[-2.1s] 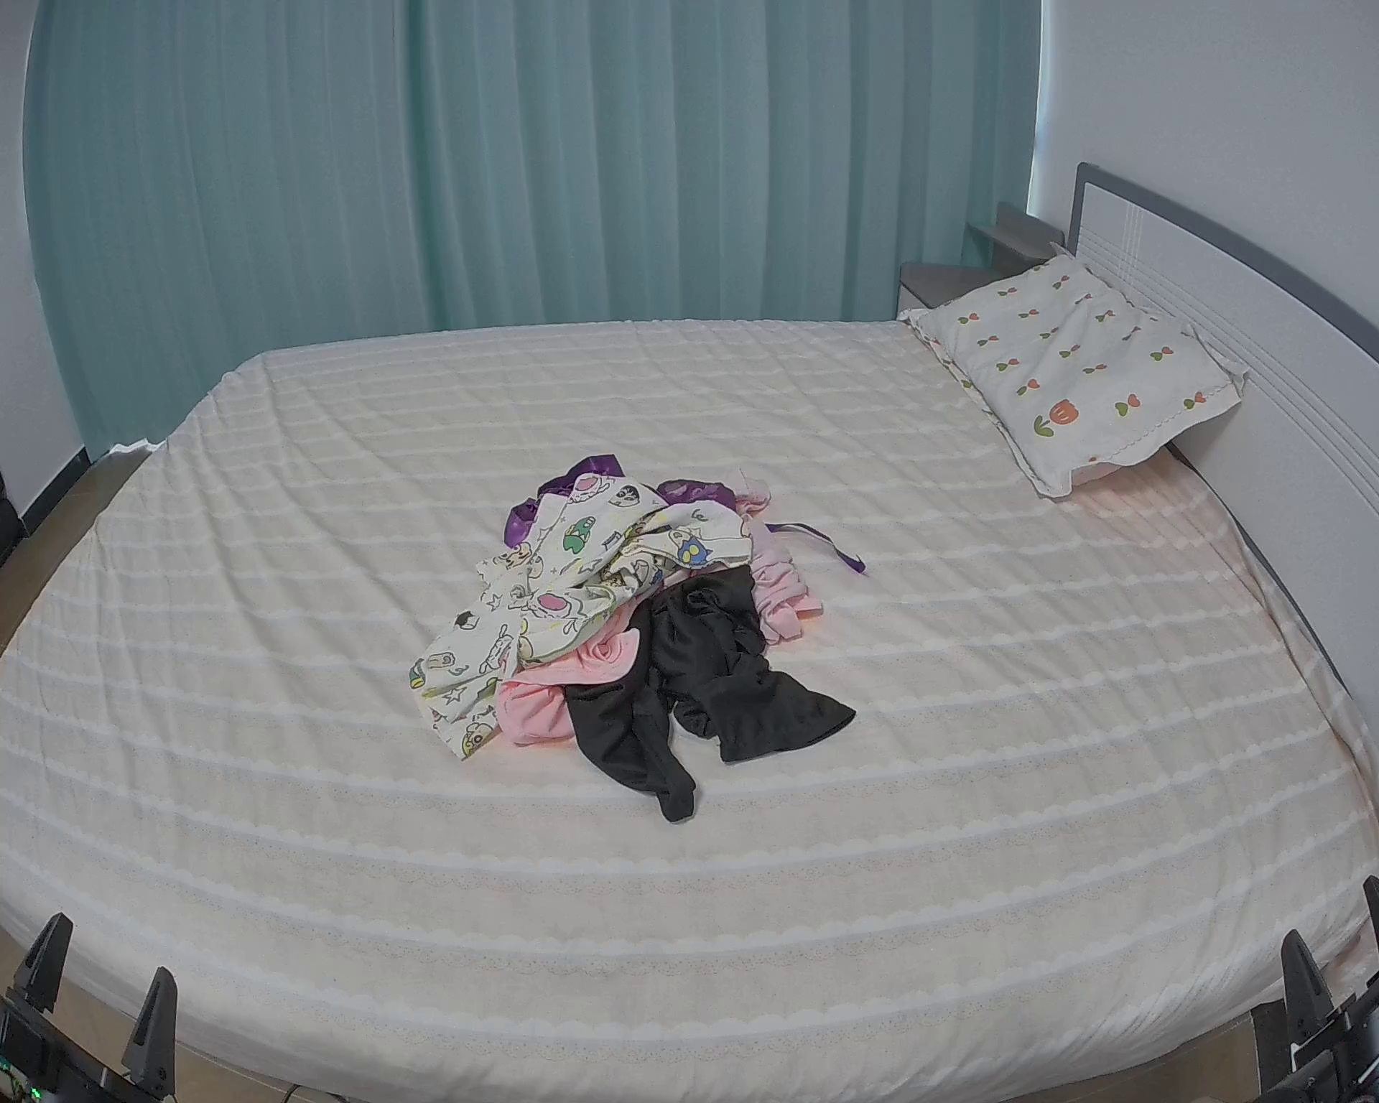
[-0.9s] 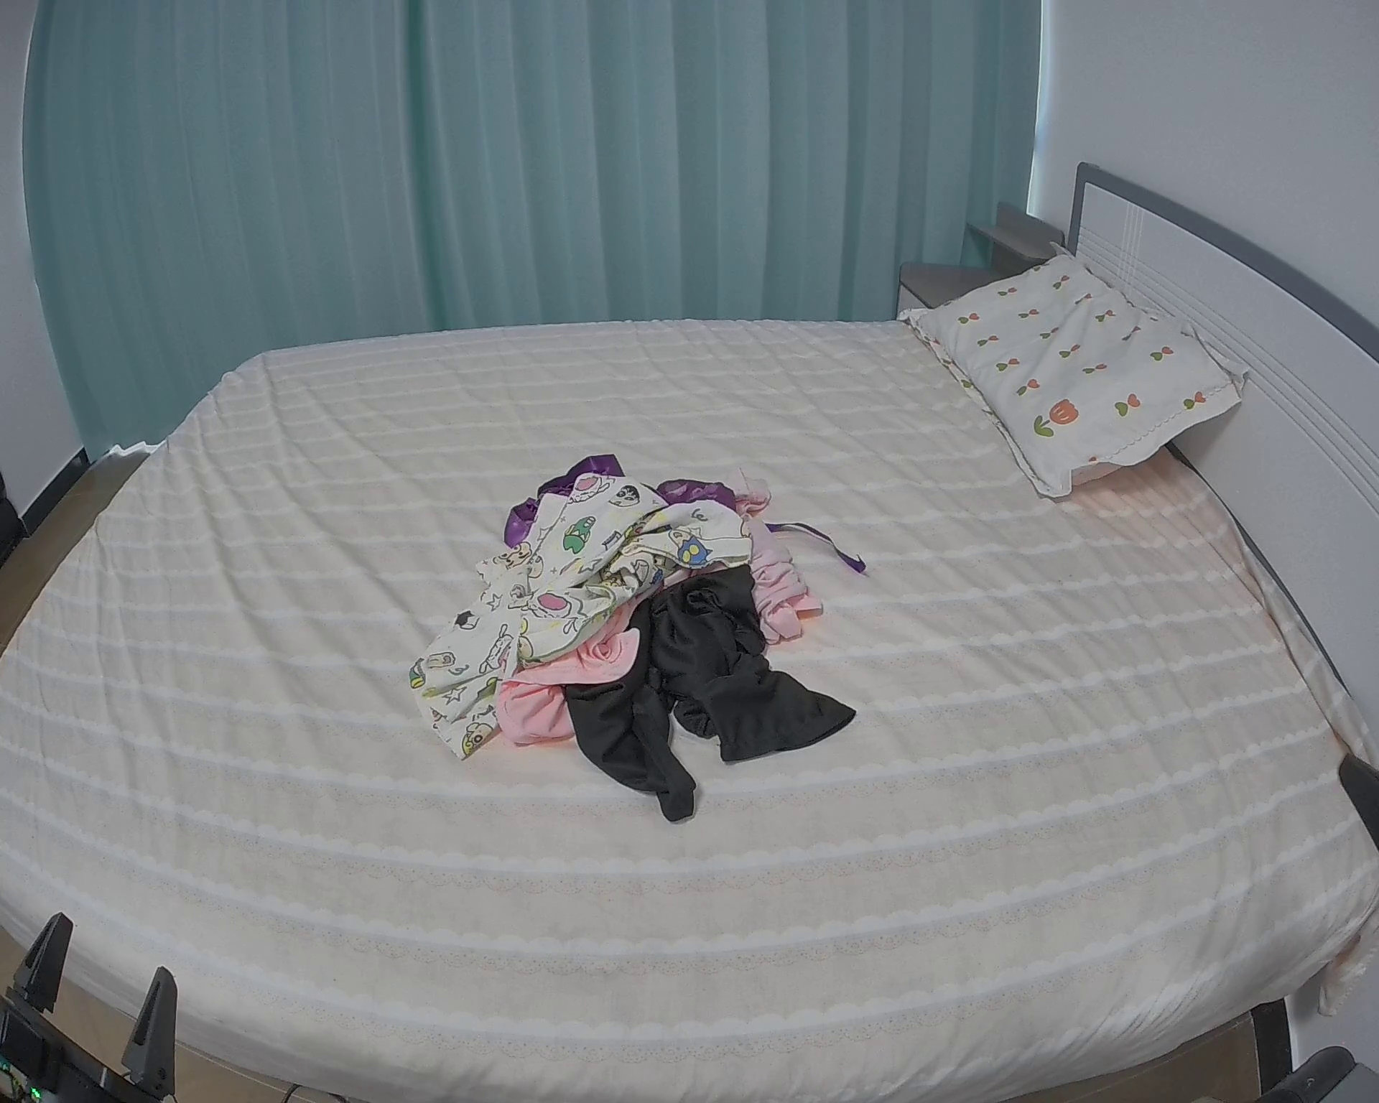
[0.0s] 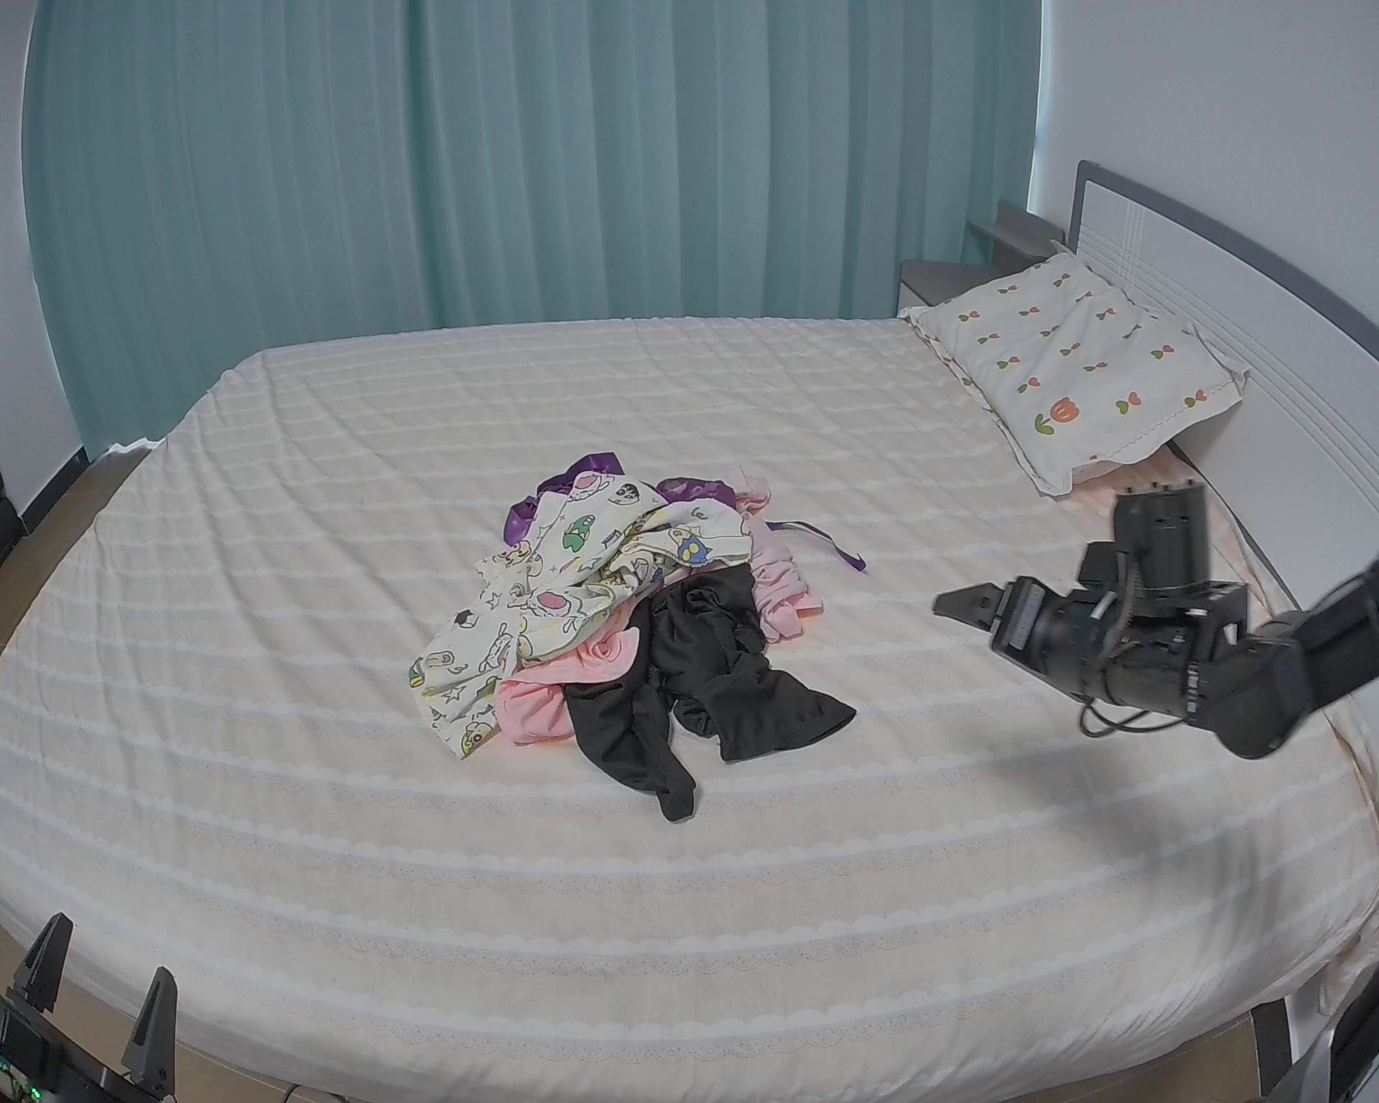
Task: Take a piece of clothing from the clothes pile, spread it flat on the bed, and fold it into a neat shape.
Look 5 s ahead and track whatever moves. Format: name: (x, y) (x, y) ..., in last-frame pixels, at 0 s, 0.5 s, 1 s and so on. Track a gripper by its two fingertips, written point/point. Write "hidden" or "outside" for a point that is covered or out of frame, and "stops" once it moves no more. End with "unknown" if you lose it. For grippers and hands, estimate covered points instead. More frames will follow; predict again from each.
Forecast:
robot's left gripper: (67, 919)/(165, 972) (67, 919)/(165, 972) (67, 919)/(165, 972) (67, 919)/(165, 972) (67, 918)/(165, 972) (24, 876)/(113, 935) (58, 729)/(145, 778) (288, 678)/(395, 679) (542, 750)/(650, 734) (610, 782)/(714, 770) (656, 762)/(662, 760)
robot's right gripper: (942, 604)/(1023, 653) (806, 635)/(887, 681) (776, 676)/(858, 716) (755, 701)/(822, 730) (793, 719)/(798, 721) (828, 725)/(833, 728) (777, 701)/(860, 743) (787, 712)/(821, 730) (803, 748)/(807, 750) (820, 748)/(824, 751) (816, 751)/(820, 754)

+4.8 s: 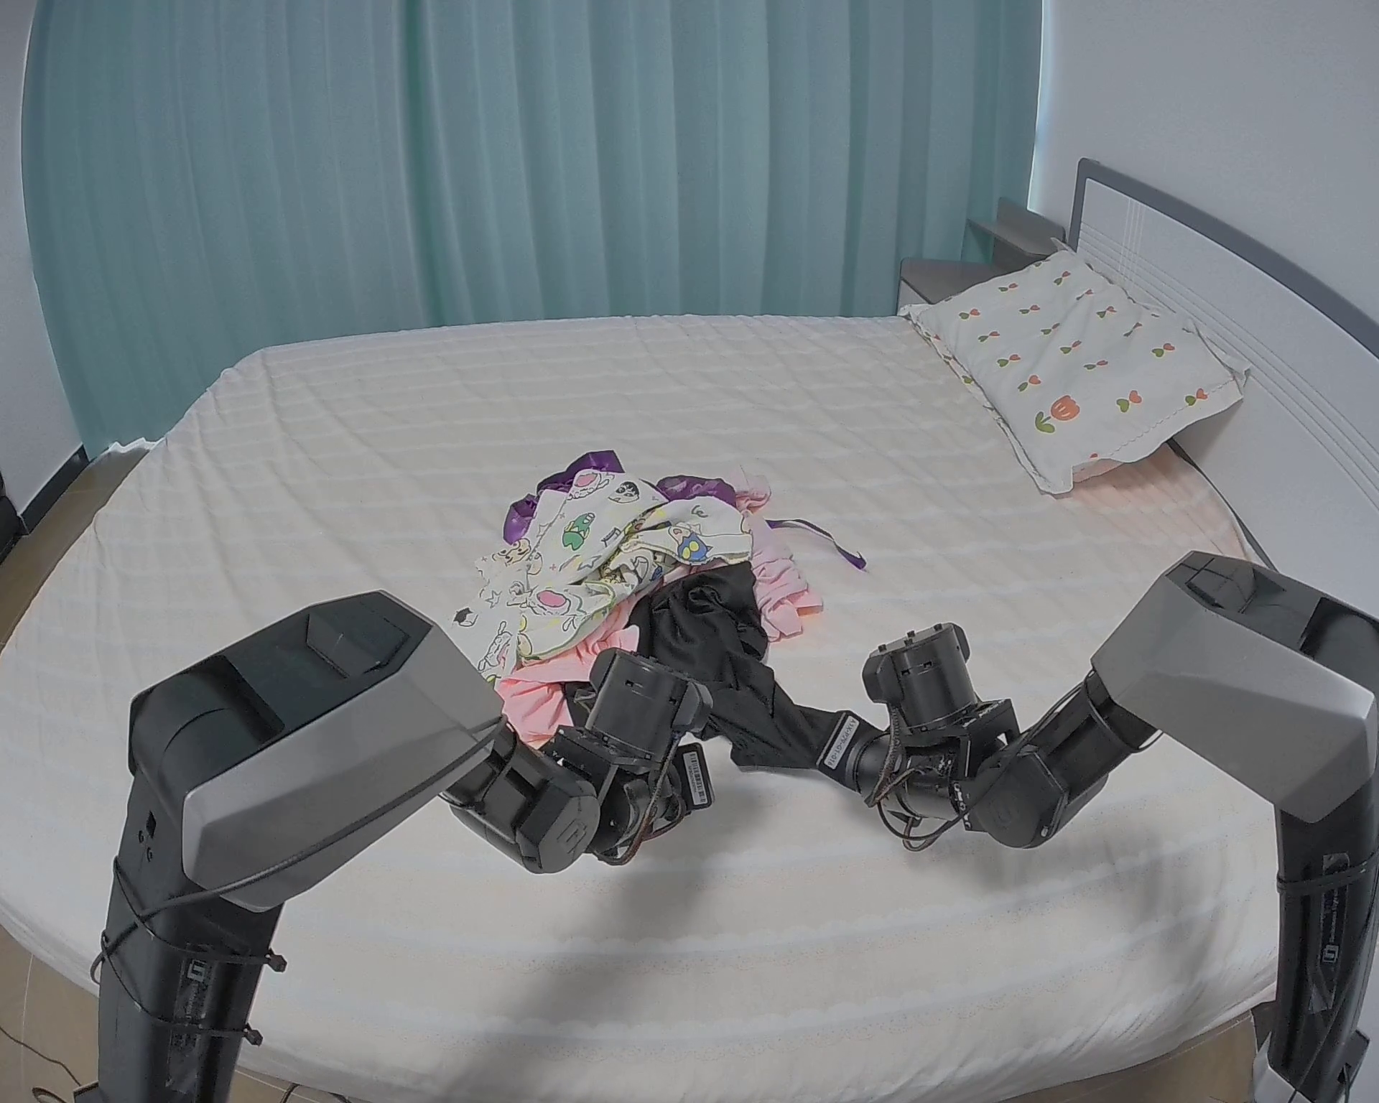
black T-shirt: (698, 689) (709, 668) (728, 691) (719, 753) (722, 753) (727, 714) (728, 701) (711, 698) (690, 694) (675, 704) (664, 708)
robot's left gripper: (652, 778)/(678, 773) (645, 684)/(652, 681) (557, 498)/(563, 493) (554, 624)/(560, 619) (566, 665)/(572, 660) (566, 661)/(572, 656) (566, 643)/(572, 637) (554, 628)/(559, 623) (545, 614)/(550, 609) stops
robot's right gripper: (828, 760)/(833, 763) (805, 684)/(809, 687) (913, 440)/(916, 446) (879, 609)/(881, 613) (893, 640)/(897, 643) (919, 650)/(922, 653) (939, 635)/(942, 639) (974, 600)/(977, 603) (993, 578)/(996, 582) (985, 590)/(988, 593) (970, 600)/(973, 603)

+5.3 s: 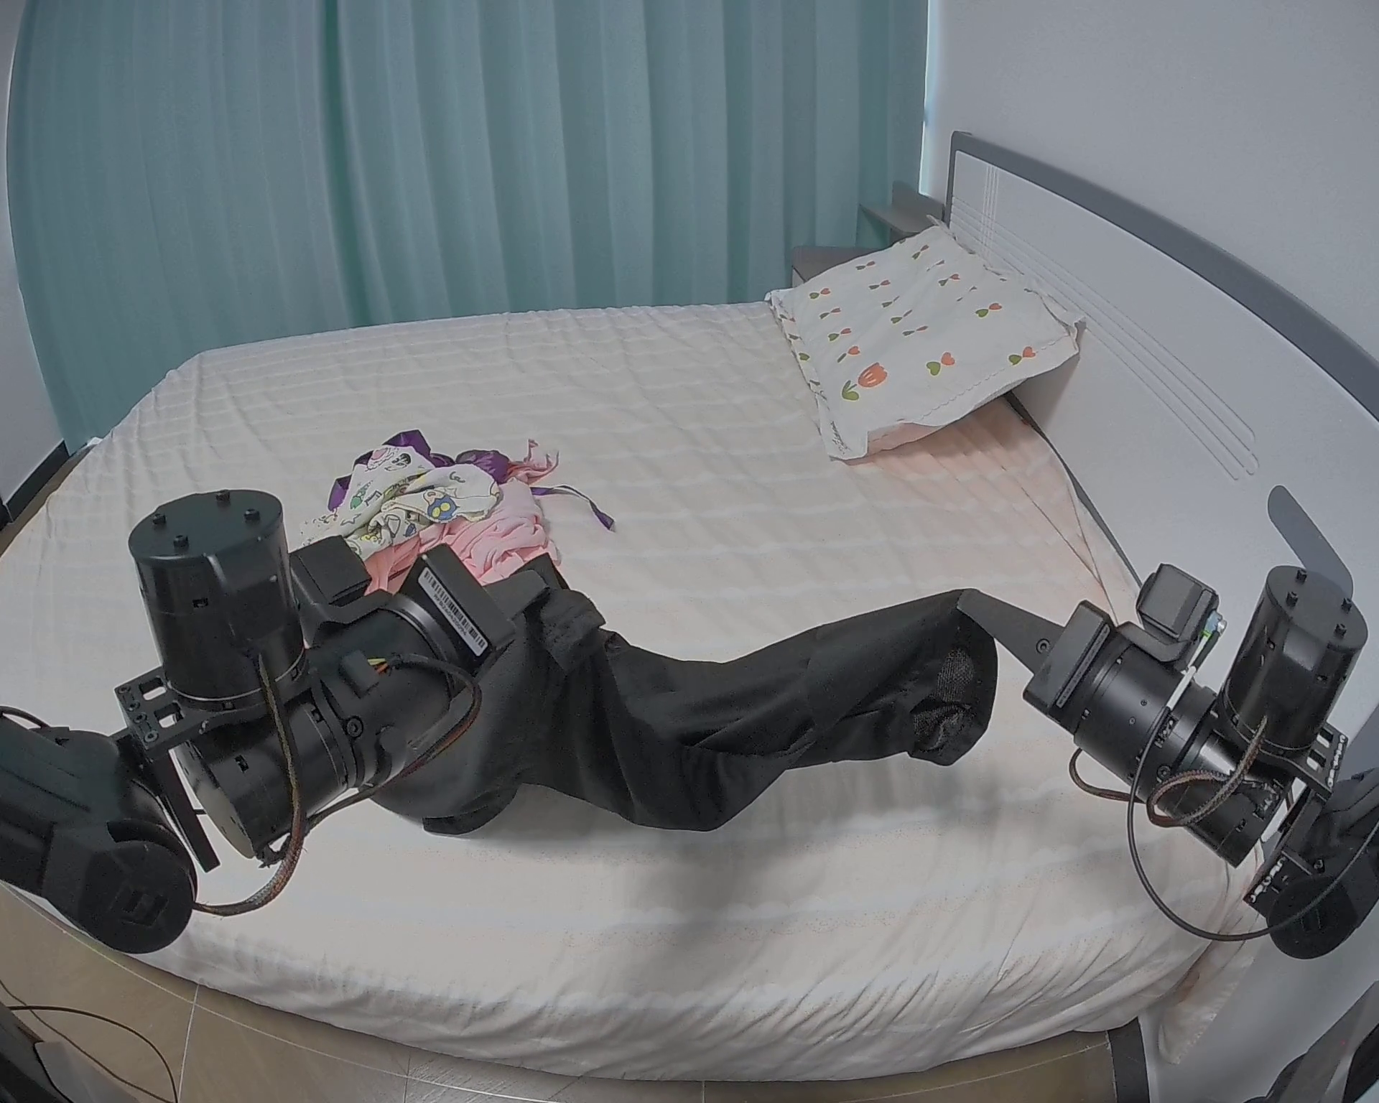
black T-shirt: (657, 704) (724, 684) (790, 663) (823, 665) (807, 701) (792, 737) (782, 778) (781, 832) (776, 888) stops
robot's left gripper: (534, 591)/(539, 585) (501, 606)/(505, 600) (409, 466)/(412, 457) (358, 407)/(361, 398) (413, 508)/(417, 502) (424, 514)/(428, 508) (440, 558)/(445, 552) (460, 640)/(512, 575) (455, 684)/(516, 610) (464, 695)/(522, 619) (467, 695)/(517, 614)
robot's right gripper: (969, 596)/(972, 599) (1027, 640)/(1029, 642) (1252, 267)/(1249, 274) (1130, 85)/(1132, 92) (981, 144)/(984, 149) (956, 210)/(960, 214) (939, 275)/(942, 279) (908, 390)/(945, 433) (919, 535)/(981, 591) (968, 617)/(1028, 672) (1022, 685)/(1072, 742)

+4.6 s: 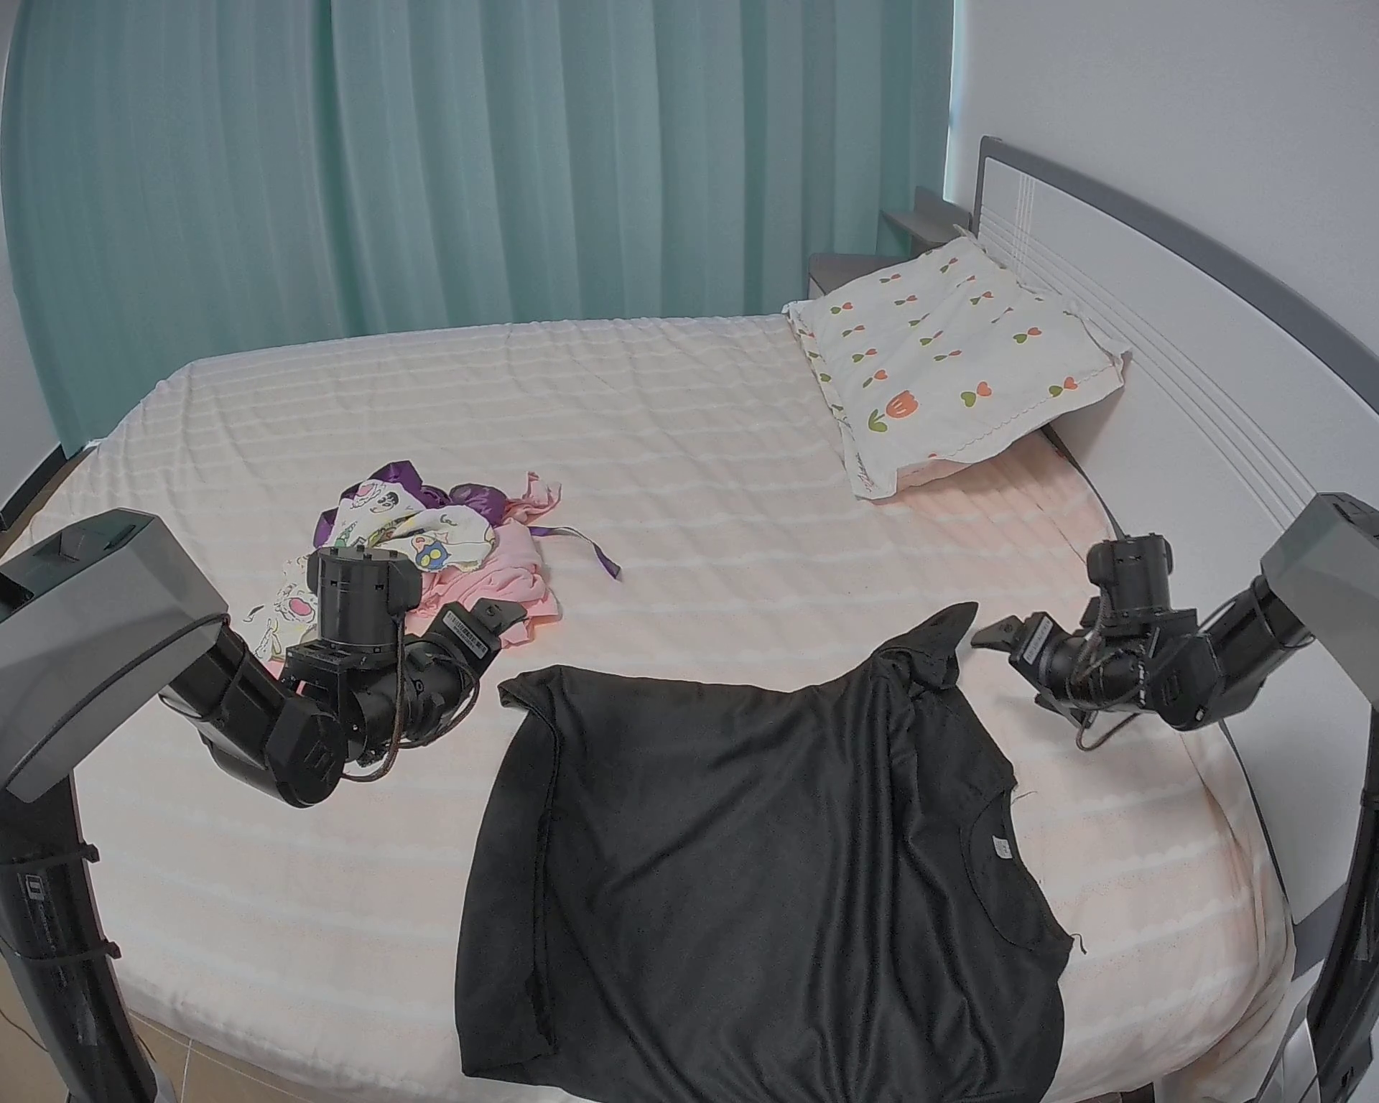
black T-shirt: (776, 888) (776, 888) (776, 887) (777, 886) (778, 885) (800, 871) (803, 869) (802, 870) (802, 870) (789, 861) (784, 850)
robot's left gripper: (466, 691)/(522, 615) (467, 697)/(515, 615) (466, 707)/(509, 624) (471, 720)/(515, 638) (474, 728)/(519, 647) (475, 733)/(520, 653) (477, 735)/(522, 656) (486, 704)/(540, 631) (492, 717)/(548, 653) (501, 659)/(504, 655) (448, 598)/(451, 595)
robot's right gripper: (981, 640)/(1041, 695) (1022, 689)/(1069, 745) (992, 719)/(1041, 771) (978, 739)/(1019, 780) (1022, 724)/(1025, 727) (1078, 664)/(1080, 667) (1084, 664)/(1094, 677) (1078, 651)/(1118, 709) stops

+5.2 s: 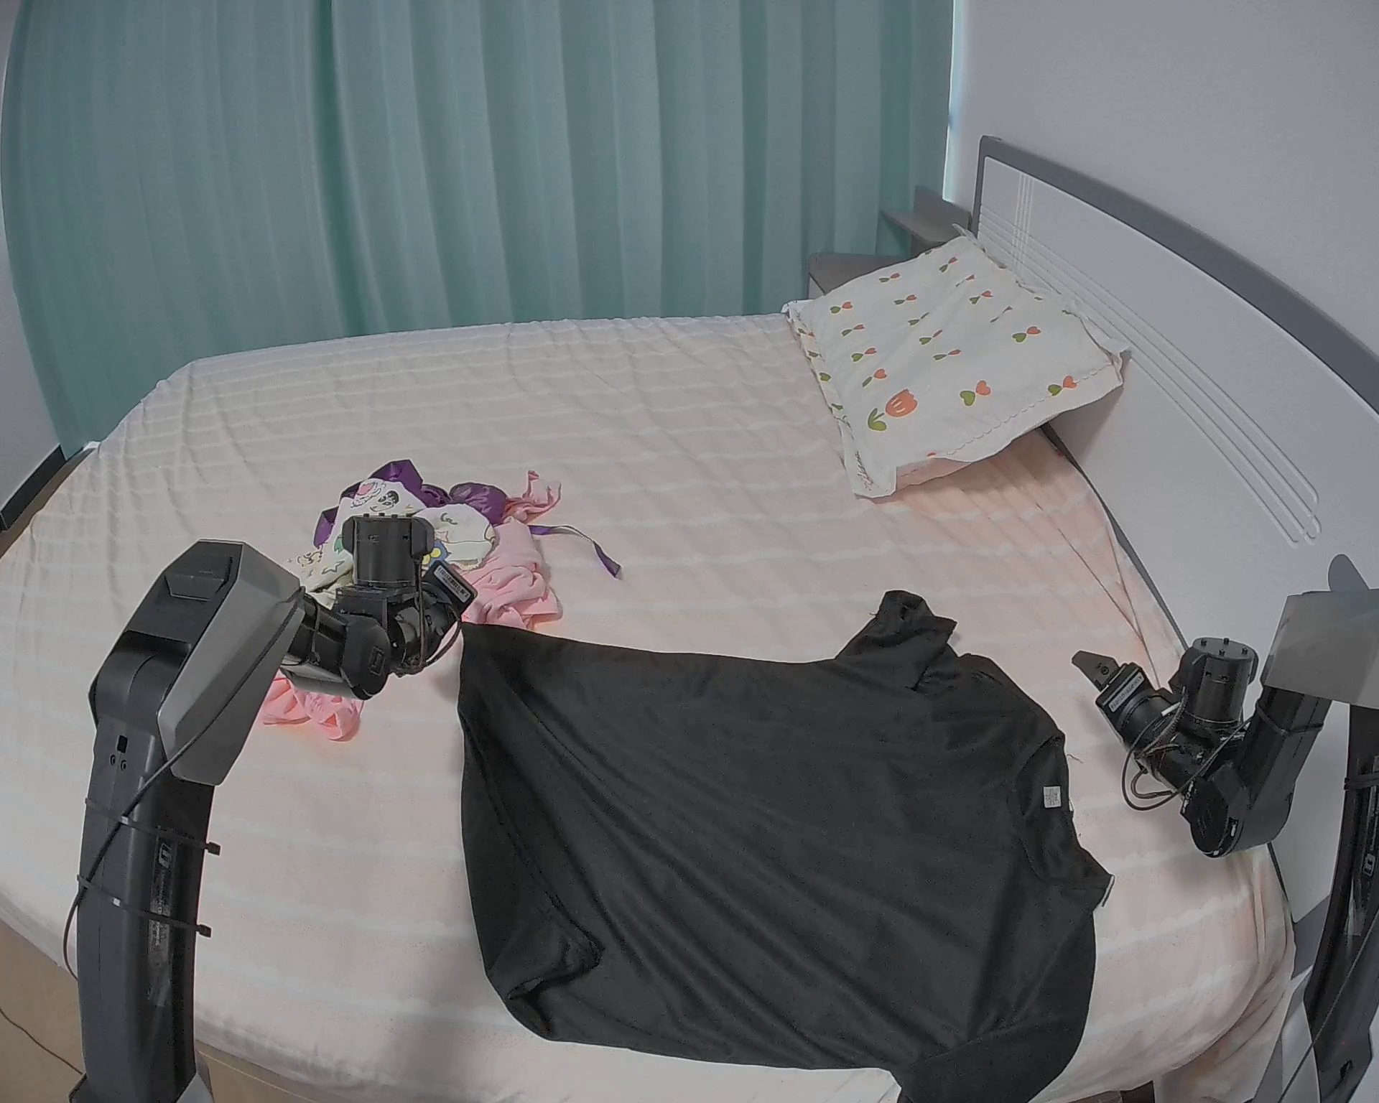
black T-shirt: (784, 844) (784, 844) (784, 842) (791, 791) (791, 765) (791, 765) (791, 765) (784, 766) stops
robot's left gripper: (442, 617)/(462, 593) (419, 662)/(474, 596) (438, 766)/(500, 696) (465, 816)/(531, 746) (525, 831)/(598, 764) (584, 842)/(648, 764) (581, 862)/(655, 798) (466, 895)/(556, 849) (360, 894)/(442, 843) (398, 868)/(480, 814) (434, 860)/(520, 814)
robot's right gripper: (1082, 657)/(1120, 716) (1083, 656)/(1121, 716) (1078, 654)/(1120, 714) (1080, 743)/(1124, 801) (1056, 777)/(1103, 831) stops

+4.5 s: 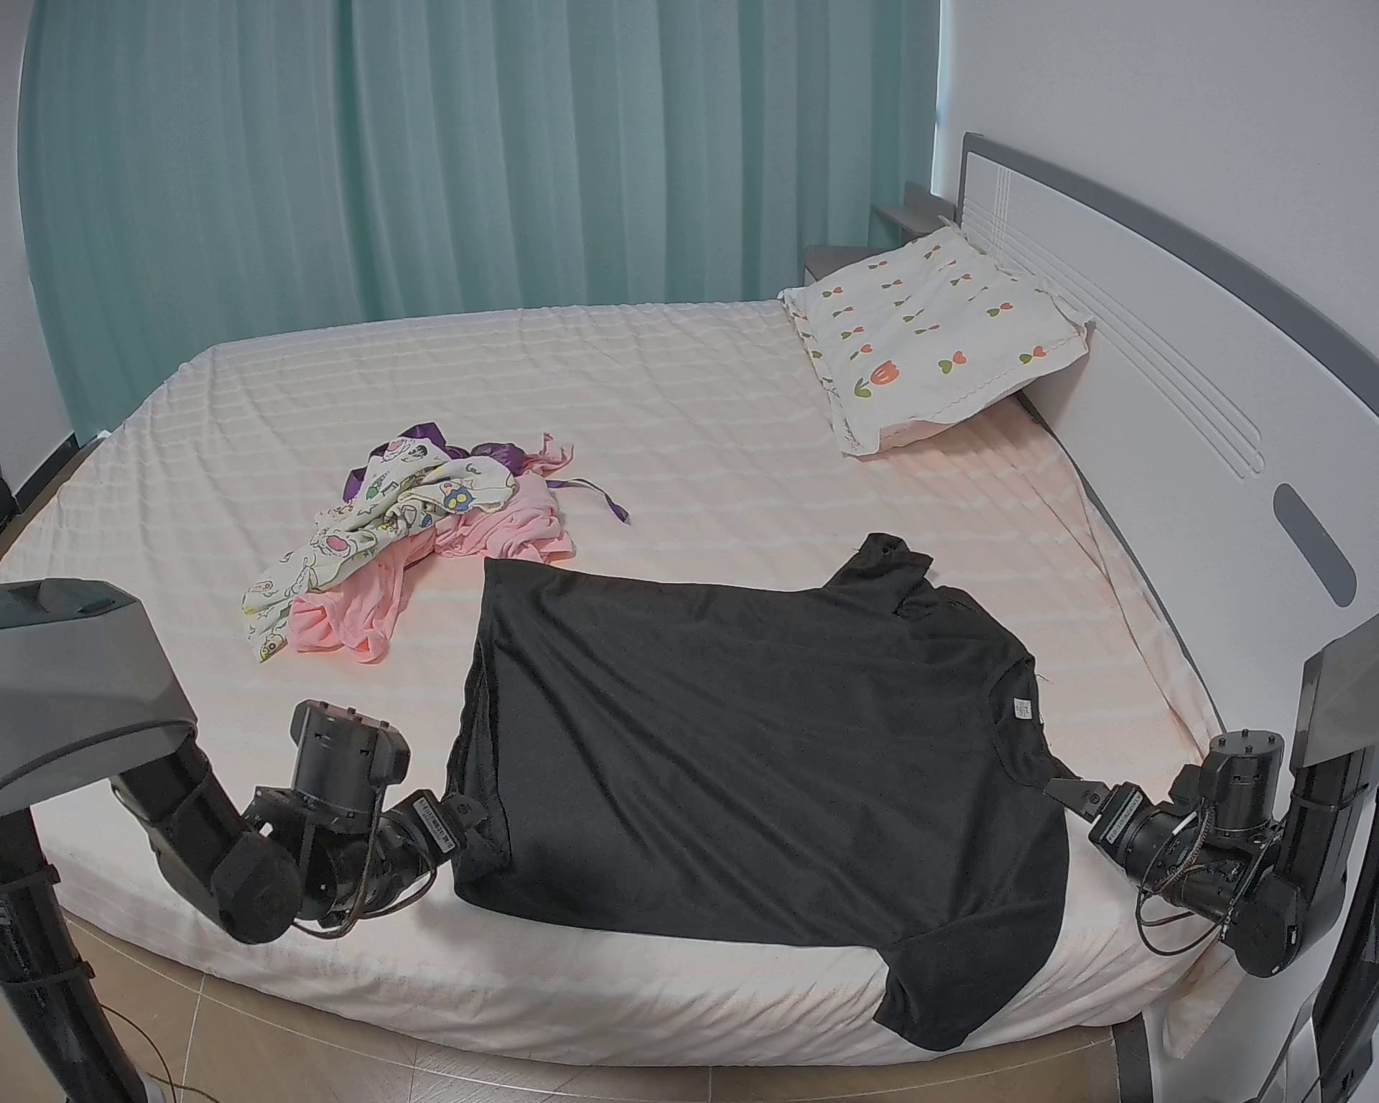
robot's left gripper: (398, 868)/(480, 814) (434, 860)/(520, 814) (392, 883)/(480, 847) (279, 869)/(362, 837) (334, 827)/(422, 792) (403, 841)/(497, 817) (342, 869)/(433, 846) (291, 880)/(377, 850) (315, 888)/(395, 843) (353, 900)/(432, 853) (381, 907)/(436, 870)
robot's right gripper: (1052, 785)/(1100, 839) (1053, 784)/(1101, 837) (1054, 784)/(1102, 837) (1055, 783)/(1103, 837) (1055, 783)/(1103, 837) (1059, 780)/(1106, 835) (1059, 782)/(1106, 836) (1059, 784)/(1106, 838) (1053, 801)/(1101, 853) (1045, 823)/(1096, 873) (1036, 839)/(1089, 887)

